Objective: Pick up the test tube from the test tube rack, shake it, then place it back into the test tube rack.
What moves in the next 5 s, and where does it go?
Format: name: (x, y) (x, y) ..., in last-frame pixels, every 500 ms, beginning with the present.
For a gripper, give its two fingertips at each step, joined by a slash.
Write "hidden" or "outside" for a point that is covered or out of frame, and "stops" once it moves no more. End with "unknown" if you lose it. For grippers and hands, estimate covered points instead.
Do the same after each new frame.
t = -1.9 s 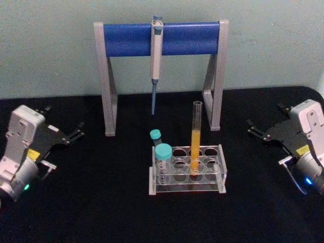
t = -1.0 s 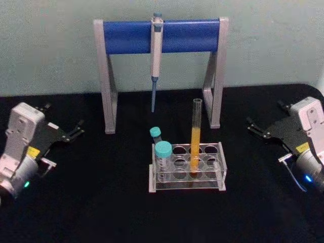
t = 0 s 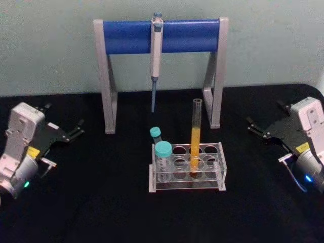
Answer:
robot's right gripper: (252, 124)/(281, 107) (252, 124)/(281, 107) (252, 125)/(280, 108) (239, 135)/(266, 120) (213, 143)/(236, 129) (194, 145)/(214, 131) (183, 138)/(203, 124) (182, 138)/(202, 124) (184, 136)/(200, 125) (189, 133)/(196, 128) (190, 132)/(195, 129)

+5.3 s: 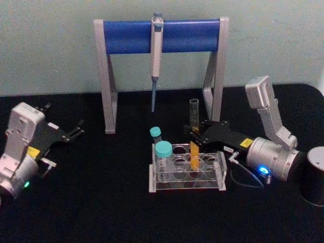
glass test tube with orange liquid: (194, 135) (195, 129) (201, 105) (197, 96) (206, 97) (209, 95) (207, 91) (205, 87) (211, 101) (199, 114) (192, 113)
robot's right gripper: (188, 132)/(193, 127) (188, 126)/(194, 121) (194, 101)/(200, 96) (191, 91)/(197, 87) (197, 89)/(203, 84) (203, 111)/(209, 106) (187, 97)/(192, 92) (200, 84)/(206, 80) (208, 96)/(215, 92) (192, 120)/(197, 114) (186, 96)/(192, 92)

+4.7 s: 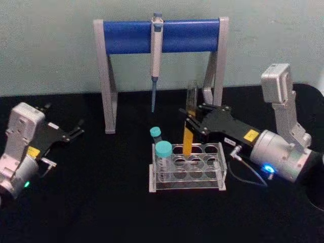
glass test tube with orange liquid: (190, 118) (194, 109) (198, 100) (201, 93) (213, 104) (198, 116) (192, 107) (199, 95) (201, 94) (201, 94) (204, 98)
robot's right gripper: (183, 115)/(189, 110) (192, 90)/(198, 86) (197, 89)/(203, 85) (196, 90)/(202, 86) (208, 97)/(214, 92) (192, 119)/(197, 114) (183, 98)/(189, 93) (195, 90)/(201, 86) (195, 90)/(201, 87) (195, 91)/(201, 87) (197, 95)/(204, 91)

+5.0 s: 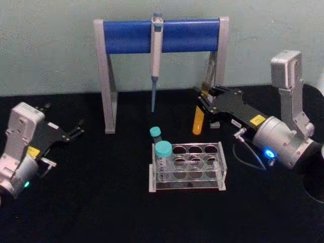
glass test tube with orange liquid: (204, 98) (202, 111) (200, 118) (200, 123) (199, 127) (199, 132) (198, 136) (197, 141) (195, 141) (194, 140) (193, 139)
robot's right gripper: (197, 95)/(204, 91) (196, 108)/(202, 104) (194, 114)/(200, 110) (196, 117)/(201, 113) (195, 123)/(200, 119) (193, 126)/(198, 122) (191, 132)/(197, 128) (192, 135)/(198, 131) (191, 136)/(197, 132) (189, 138)/(198, 131) (183, 142)/(203, 127)

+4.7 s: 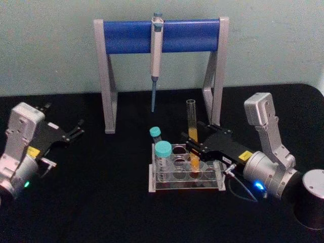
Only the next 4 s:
robot's right gripper: (186, 140)/(200, 130) (182, 143)/(205, 126) (191, 144)/(215, 126) (230, 138)/(259, 124) (237, 144)/(267, 134) (231, 152)/(259, 142) stops

